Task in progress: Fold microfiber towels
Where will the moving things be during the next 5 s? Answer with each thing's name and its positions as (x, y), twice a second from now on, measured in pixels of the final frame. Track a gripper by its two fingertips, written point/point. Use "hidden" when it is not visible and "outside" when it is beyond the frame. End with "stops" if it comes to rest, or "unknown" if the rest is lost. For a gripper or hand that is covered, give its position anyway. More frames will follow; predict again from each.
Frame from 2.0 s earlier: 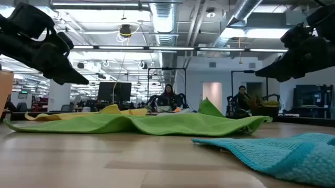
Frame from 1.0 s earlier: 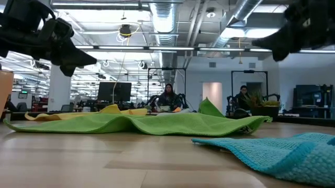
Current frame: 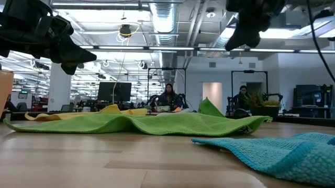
green microfiber towel: (152, 122) (152, 122) (152, 122) (152, 122) (152, 122) (161, 116) (166, 113) stops
robot's left gripper: (96, 58)/(96, 58) (96, 58)/(96, 58) (96, 57)/(96, 57) (96, 58)/(96, 58) (97, 59)/(97, 59) (100, 54)/(100, 54) (110, 67)/(110, 67) (104, 94)/(102, 95) (106, 114)/(103, 118) stops
robot's right gripper: (226, 49)/(226, 50) (202, 72)/(207, 77) (202, 99)/(209, 100) (203, 107)/(207, 107) (205, 105)/(205, 105) (202, 69)/(202, 69) (201, 65)/(201, 65) (197, 62)/(197, 62) stops

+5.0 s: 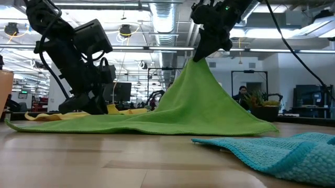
robot's left gripper: (106, 114)/(104, 119) (105, 117)/(105, 118) (109, 110)/(109, 110) (112, 93)/(112, 93) (90, 89)/(90, 89) (92, 78)/(92, 78) (92, 91)/(92, 91) (95, 92)/(92, 95) (106, 88)/(104, 90) (94, 108)/(88, 114) (96, 111)/(90, 119)
robot's right gripper: (195, 60)/(195, 61) (195, 60)/(195, 61) (200, 62)/(200, 62) (211, 63)/(211, 63) (230, 61)/(230, 61) (233, 60)/(233, 60) (229, 62)/(229, 62) (229, 62)/(229, 62) (229, 62)/(229, 62) (227, 63)/(227, 63) (225, 64)/(225, 64)

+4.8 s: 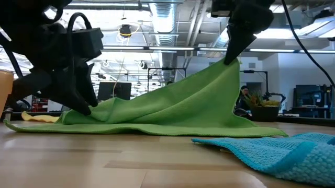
robot's left gripper: (96, 106)/(90, 114) (99, 113)/(94, 122) (101, 110)/(95, 119) (101, 113)/(100, 114) (95, 95)/(95, 95) (104, 77)/(104, 77) (99, 79)/(99, 79) (90, 83)/(90, 83) (75, 87)/(75, 87) (68, 88)/(68, 88) (76, 91)/(76, 91)
robot's right gripper: (226, 64)/(226, 64) (225, 64)/(225, 64) (225, 64)/(225, 64) (225, 64)/(225, 64) (222, 65)/(222, 65) (222, 65)/(222, 65) (225, 61)/(225, 61) (234, 61)/(234, 61) (251, 69)/(251, 69) (256, 72)/(255, 72) (259, 78)/(258, 78)

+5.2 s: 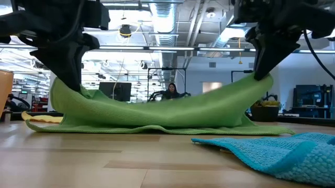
green microfiber towel: (161, 113) (160, 124) (160, 124) (160, 124) (160, 124) (160, 124) (159, 124) (160, 124) stops
robot's left gripper: (77, 91)/(77, 91) (80, 91)/(73, 93) (80, 90)/(74, 93) (76, 90)/(70, 93) (93, 87)/(89, 89) (108, 104)/(107, 106) (94, 124)/(90, 128) (94, 127)/(91, 131) stops
robot's right gripper: (257, 79)/(255, 78) (257, 80)/(251, 79) (247, 86)/(244, 86) (226, 110)/(224, 110) (207, 113)/(204, 112) (226, 91)/(221, 91) (246, 108)/(242, 106) (249, 113)/(249, 112) (252, 82)/(251, 85) (246, 88)/(250, 94) (250, 110)/(256, 114)

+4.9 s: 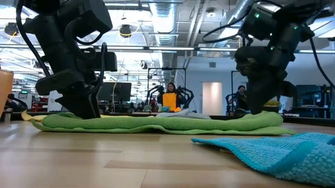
green microfiber towel: (162, 124) (162, 124) (162, 124) (162, 120) (162, 115) (159, 111) (151, 106) (136, 107) (126, 104) (121, 107) (120, 108)
robot's left gripper: (95, 128)/(91, 132) (95, 128)/(91, 132) (95, 128)/(91, 132) (95, 128)/(91, 132) (95, 128)/(91, 132) (95, 128)/(91, 132) (95, 128)/(91, 132) (95, 128)/(91, 132) (93, 128)/(89, 132) (93, 125)/(89, 128) (86, 104)/(83, 105)
robot's right gripper: (248, 106)/(253, 110) (244, 116)/(249, 120) (245, 118)/(249, 122) (235, 110)/(235, 110) (206, 77)/(206, 77) (195, 65)/(195, 65) (185, 52)/(185, 52) (160, 55)/(160, 55) (133, 46)/(133, 46) (130, 51)/(130, 51) (131, 51)/(131, 52)

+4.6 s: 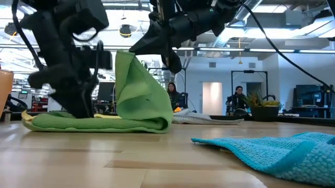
green microfiber towel: (120, 108) (120, 108) (120, 108) (122, 108) (133, 107) (130, 103) (123, 103) (118, 110) (115, 107) (113, 106) (110, 108)
robot's left gripper: (92, 120)/(88, 123) (76, 107)/(73, 107) (47, 114)/(40, 117) (53, 127)/(46, 131) (73, 124)/(68, 127) (63, 89)/(59, 93) (58, 66)/(54, 65) (59, 65)/(55, 65) (58, 65)/(54, 65) (58, 65)/(54, 65) (56, 66)/(51, 65)
robot's right gripper: (131, 51)/(131, 52) (131, 51)/(131, 52) (130, 50)/(130, 51) (131, 51)/(131, 51) (132, 49)/(132, 50) (127, 40)/(127, 41) (125, 39)/(126, 40) (116, 66)/(116, 66) (105, 35)/(106, 36) (108, 50)/(109, 51) (109, 50)/(111, 56)

